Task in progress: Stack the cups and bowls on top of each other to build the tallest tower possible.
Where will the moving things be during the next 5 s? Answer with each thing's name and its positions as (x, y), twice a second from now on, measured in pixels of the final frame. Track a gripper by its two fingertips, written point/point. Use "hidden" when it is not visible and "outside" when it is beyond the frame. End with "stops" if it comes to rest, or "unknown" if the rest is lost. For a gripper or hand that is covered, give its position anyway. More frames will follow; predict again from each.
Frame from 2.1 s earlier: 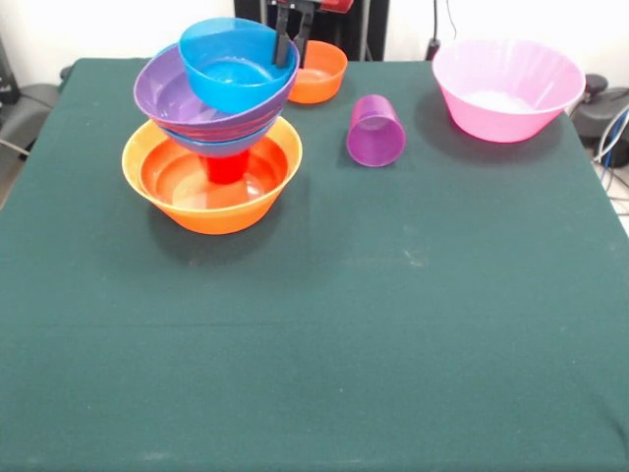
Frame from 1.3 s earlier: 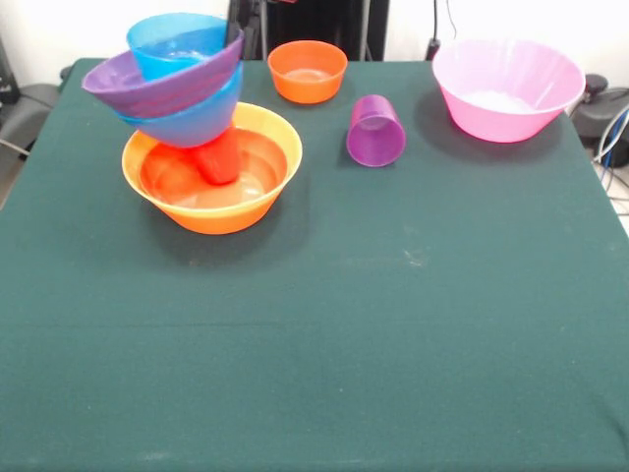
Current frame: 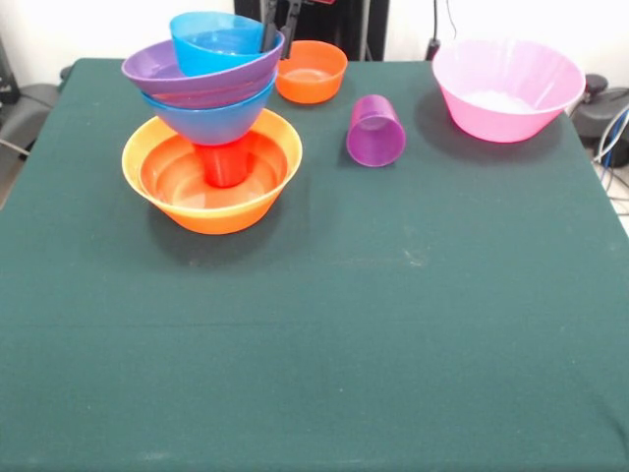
small blue bowl: (224, 48) (233, 48) (230, 49) (221, 52) (210, 55) (209, 56) (209, 56) (204, 55) (205, 54) (207, 55) (213, 57)
gripper: (277, 56)/(276, 56) (287, 58)/(286, 57) (285, 58)/(284, 58) (291, 64)/(268, 59) (282, 65)/(247, 57) (284, 66)/(249, 58) (287, 63)/(251, 55) (283, 51)/(247, 45) (286, 39)/(248, 33) (296, 38)/(258, 32) (299, 38)/(261, 32)

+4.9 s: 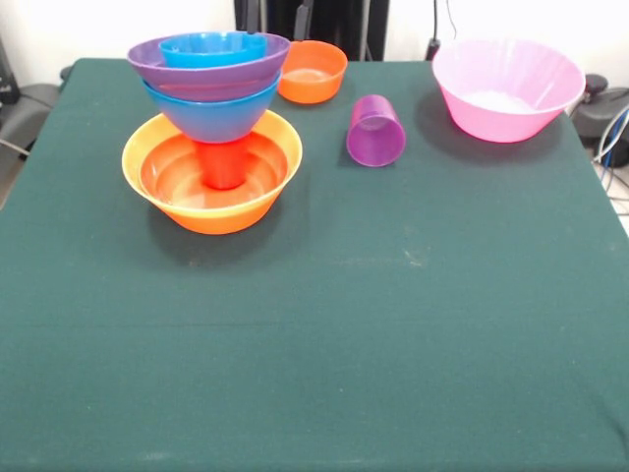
gripper: (300, 38)/(262, 32) (325, 38)/(285, 34) (392, 42)/(349, 44) (461, 48)/(416, 56) (481, 81)/(440, 93) (509, 92)/(470, 109) (535, 88)/(497, 108) (527, 81)/(491, 101) (508, 72)/(477, 91) (498, 79)/(469, 98) (489, 86)/(461, 104)

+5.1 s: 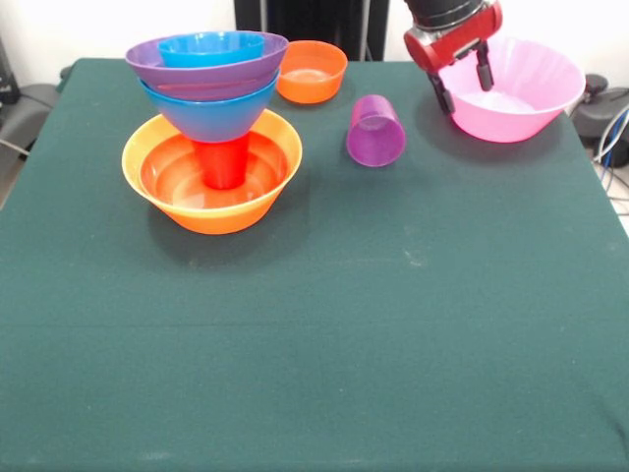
large pink bowl: (508, 89) (508, 89) (508, 89) (508, 89) (508, 89) (510, 87) (511, 80) (514, 82) (510, 90) (491, 95) (464, 93)
gripper: (489, 87)/(461, 106) (490, 97)/(463, 115) (486, 100)/(459, 117) (483, 99)/(457, 117) (484, 98)/(460, 116) (481, 105)/(457, 123) (474, 114)/(452, 130) (468, 117)/(464, 120) (466, 116)/(466, 116) (448, 115)/(448, 115) (406, 107)/(406, 107)

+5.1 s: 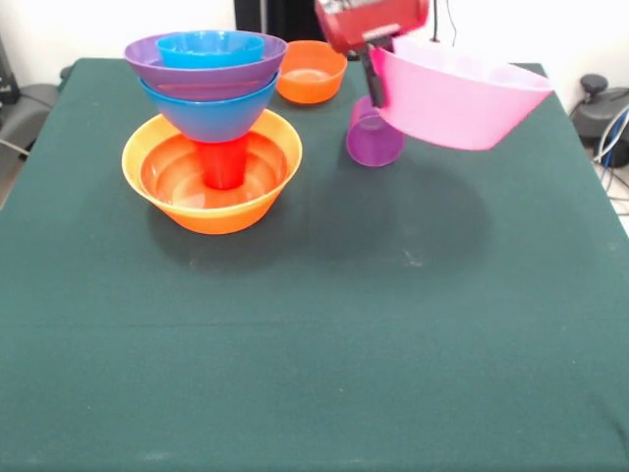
large pink bowl: (458, 92) (423, 33) (381, 1) hidden hidden hidden hidden (280, 0) (258, 1) (251, 3) (252, 4)
gripper: (392, 100)/(392, 100) (333, 22)/(333, 22) outside outside outside outside outside outside outside outside outside

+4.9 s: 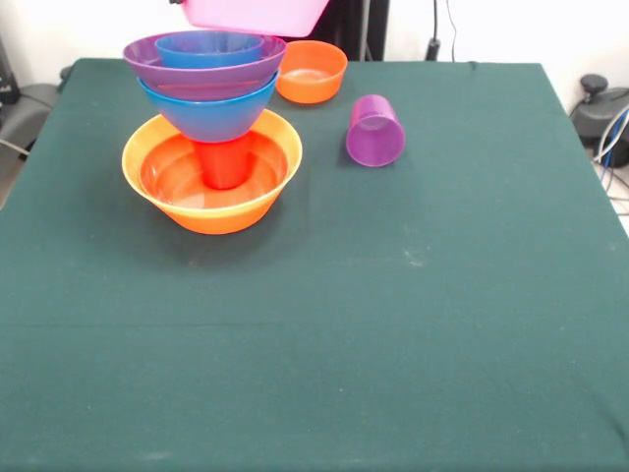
large pink bowl: (254, 4) (244, 3) (239, 2) (241, 4) (238, 6) (232, 5) (227, 4) (225, 6) (227, 8) (220, 7) (192, 6)
gripper: outside outside outside (182, 7)/(182, 7) (180, 13)/(180, 13) (175, 10)/(175, 10) (165, 9)/(165, 9) (166, 13)/(166, 13) (167, 16)/(167, 16) (163, 17)/(163, 17) (167, 13)/(134, 32)

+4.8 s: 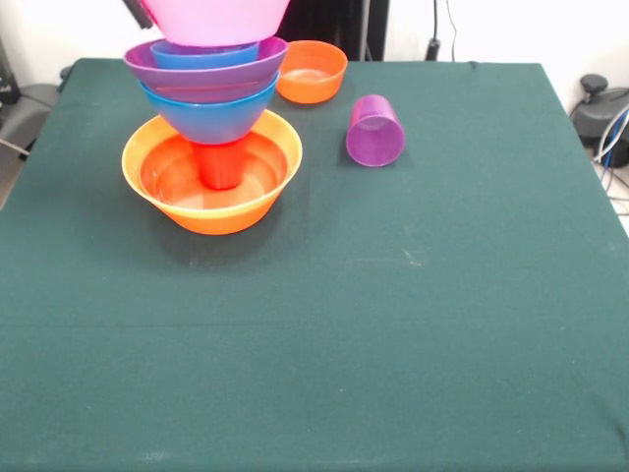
small blue bowl: (205, 60) (205, 56) (213, 58) (211, 58) (232, 67) (243, 69) (254, 81) (278, 105) (298, 116) (299, 109) (297, 110)
purple bowl: (205, 69) (202, 66) (210, 68) (209, 68) (227, 76) (237, 78) (249, 87) (268, 107) (281, 119) stops
medium blue bowl: (208, 103) (206, 101) (212, 103) (211, 103) (224, 108) (232, 108) (240, 114) (253, 126) (261, 133) stops
red cup: (219, 156) (218, 155) (221, 156) (221, 155) (224, 156) (227, 155) (229, 157) (233, 160) (236, 160) (239, 157) (240, 156)
large pink bowl: (214, 7) (173, 5) (160, 4) (168, 7) (219, 12) (248, 17) (264, 24) (274, 32) (270, 30) (255, 17) (241, 20)
gripper: (158, 18)/(157, 19) (164, 10)/(130, 28) outside outside outside outside outside outside outside outside (159, 35)/(159, 35)

